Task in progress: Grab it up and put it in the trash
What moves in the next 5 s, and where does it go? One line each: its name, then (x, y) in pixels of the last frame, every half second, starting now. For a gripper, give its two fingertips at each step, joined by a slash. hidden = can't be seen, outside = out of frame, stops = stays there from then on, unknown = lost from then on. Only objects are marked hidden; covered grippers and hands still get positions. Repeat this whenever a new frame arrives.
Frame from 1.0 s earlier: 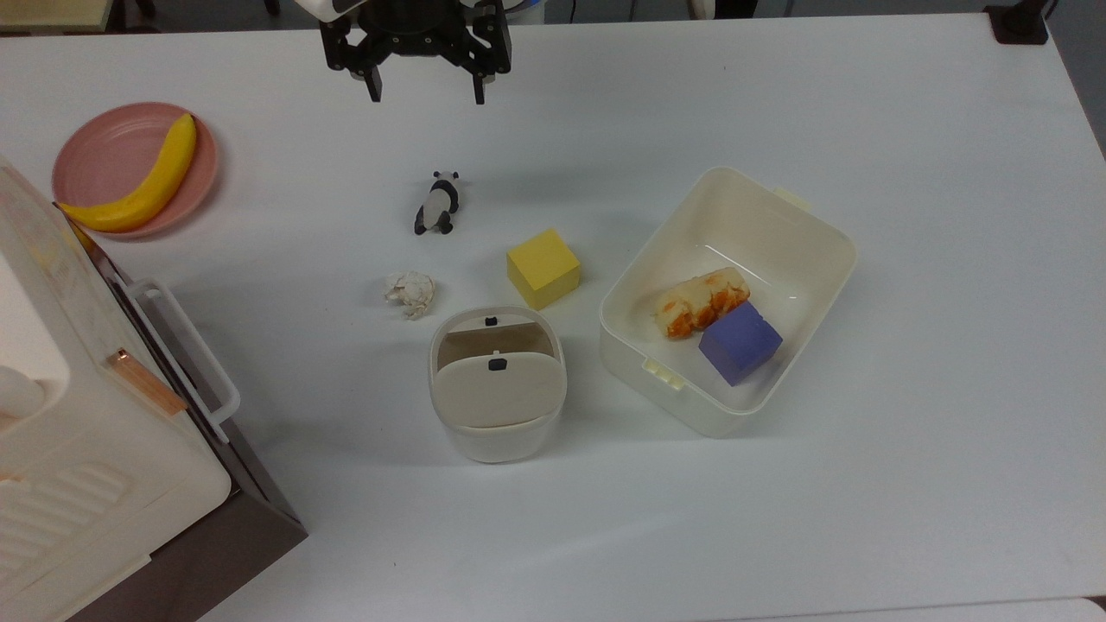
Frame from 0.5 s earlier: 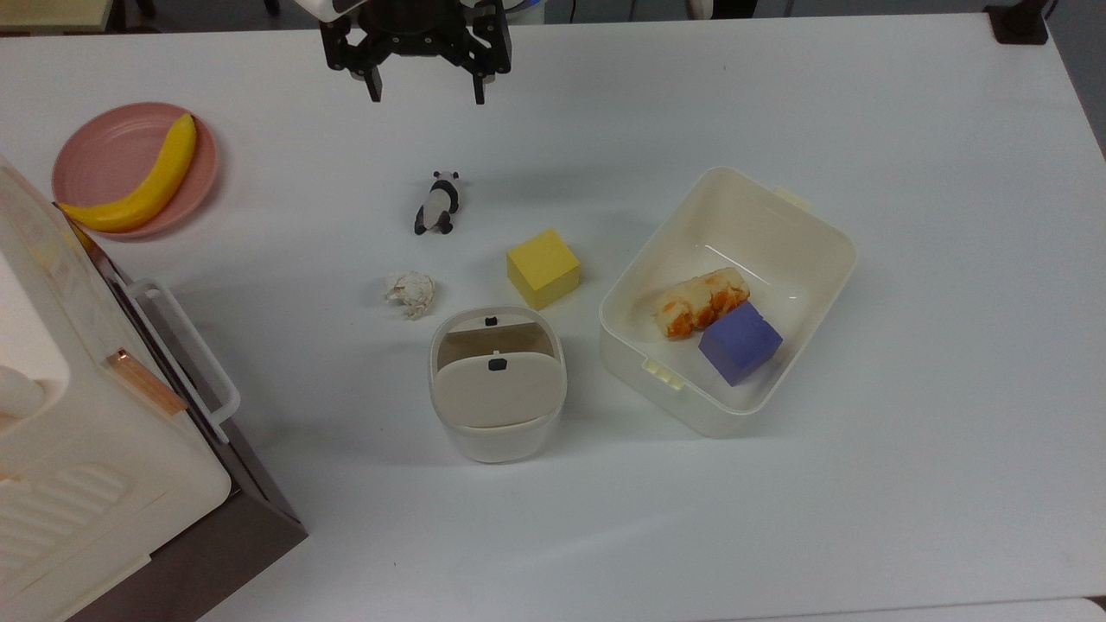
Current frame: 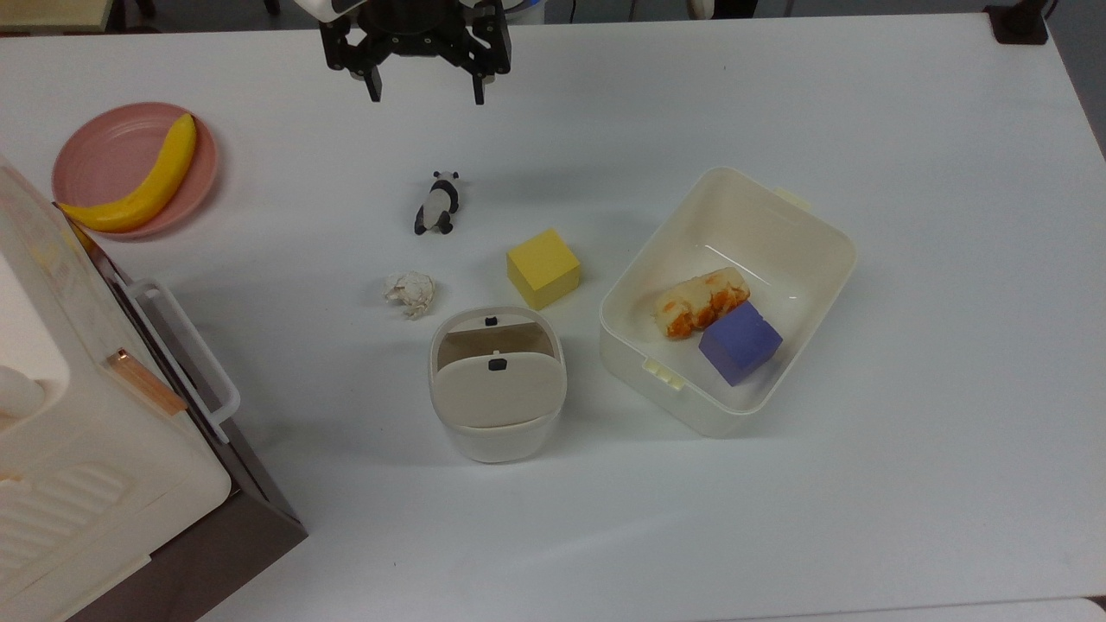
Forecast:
crumpled white paper ball: (410, 294) (410, 294) (410, 294) (410, 294) (410, 294) (410, 294) (411, 293) (415, 291) (421, 286) (444, 280) hidden
gripper: (380, 94)/(474, 97) (386, 97)/(479, 98) (398, 110)/(485, 104) (398, 126)/(476, 116) (394, 147)/(471, 137) (352, 225)/(428, 214) (359, 279)/(426, 266) (396, 300)/(443, 288) (417, 275)/(427, 273) (440, 291)/(454, 290) (484, 365)/(552, 365)

